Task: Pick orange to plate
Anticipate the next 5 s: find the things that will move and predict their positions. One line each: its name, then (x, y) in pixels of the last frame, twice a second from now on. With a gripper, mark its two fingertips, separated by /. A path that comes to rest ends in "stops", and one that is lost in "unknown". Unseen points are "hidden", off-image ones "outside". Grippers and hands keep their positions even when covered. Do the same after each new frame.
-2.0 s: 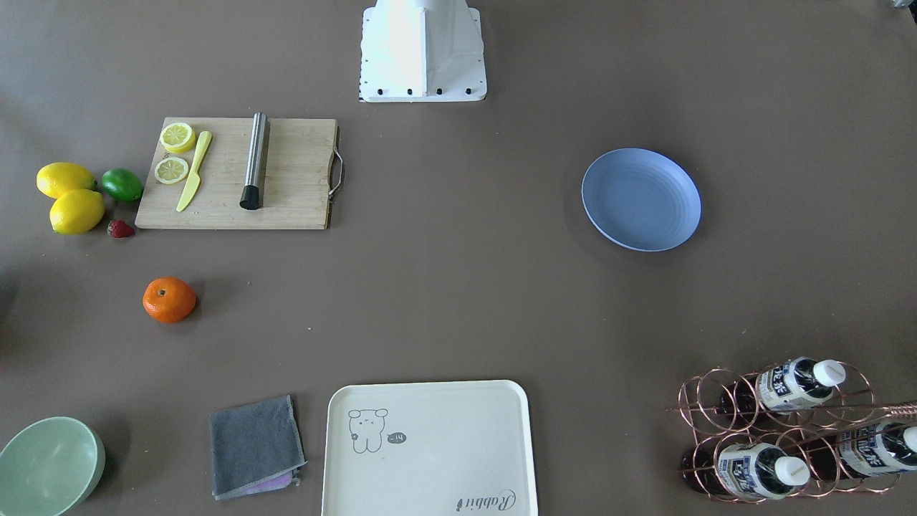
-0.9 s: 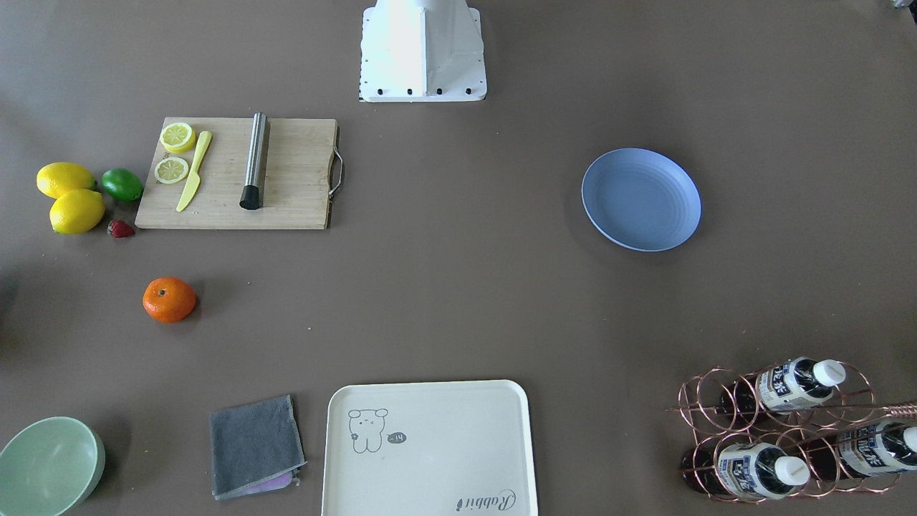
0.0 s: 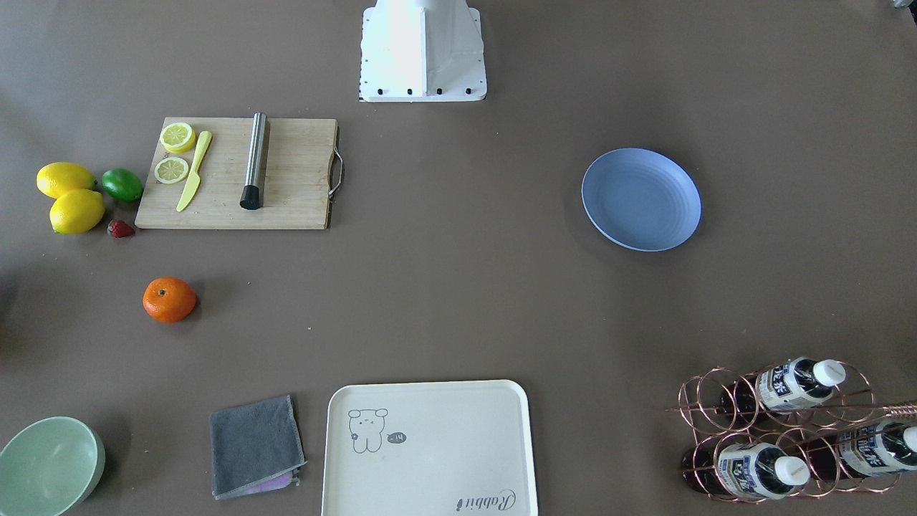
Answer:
blue plate: (640, 199) (640, 199) (640, 199) (640, 199) (640, 199) (632, 201) (613, 204) (593, 208) (552, 221) (455, 251) (440, 259)
robot's left gripper: outside outside (849, 202)/(805, 190) (766, 206)/(727, 196) (724, 205)/(690, 197) (704, 206)/(687, 202) (690, 207)/(683, 205) (672, 205)/(670, 204) (574, 232)/(572, 232) (506, 253)/(504, 252) (501, 263)/(495, 262)

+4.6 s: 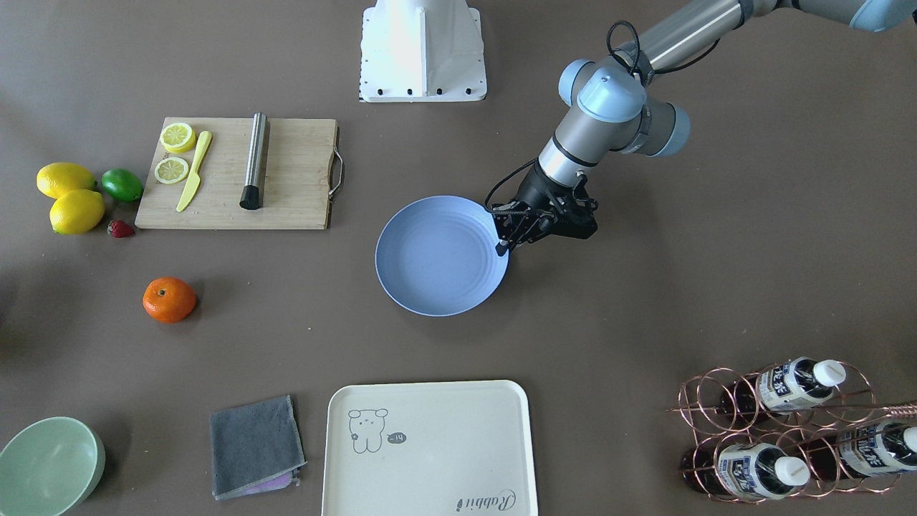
orange: (169, 300) (169, 300) (169, 300) (169, 300) (169, 300) (169, 300) (169, 300) (169, 300) (169, 300) (173, 300) (210, 294)
robot's left gripper: (504, 256)/(501, 256) (505, 264)/(493, 262) (612, 276)/(567, 269) (831, 275)/(779, 263) outside outside outside stops
robot's right gripper: outside outside outside (22, 228)/outside (65, 245)/(4, 252) (138, 272)/(80, 275) (176, 304)/(119, 304) (192, 302)/(137, 303) (195, 300)/(142, 302) (200, 300)/(151, 302) (244, 295)/(200, 296)

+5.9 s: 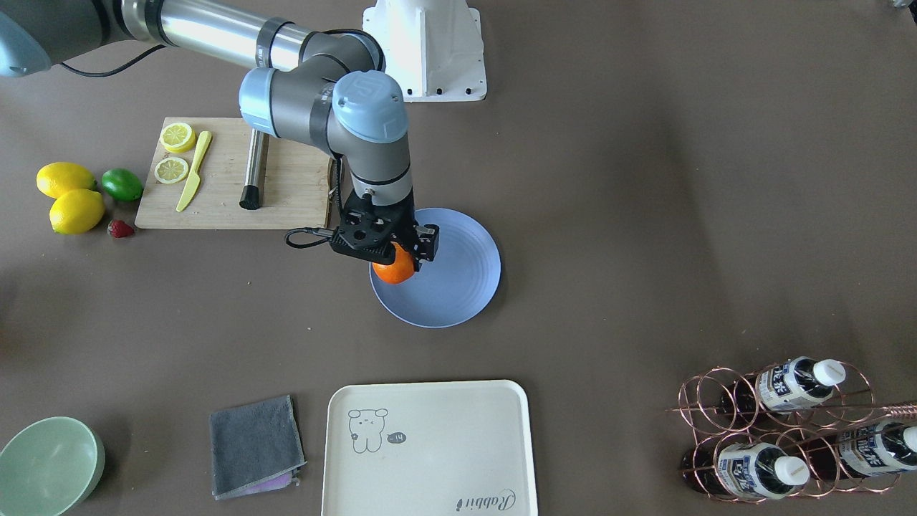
orange: (394, 261) (425, 252) stops
robot's right gripper: (434, 266)/(395, 255) (451, 259)/(414, 249) (455, 260)/(408, 250) (424, 286)/(368, 277) (230, 317)/(158, 315) outside outside outside outside stops

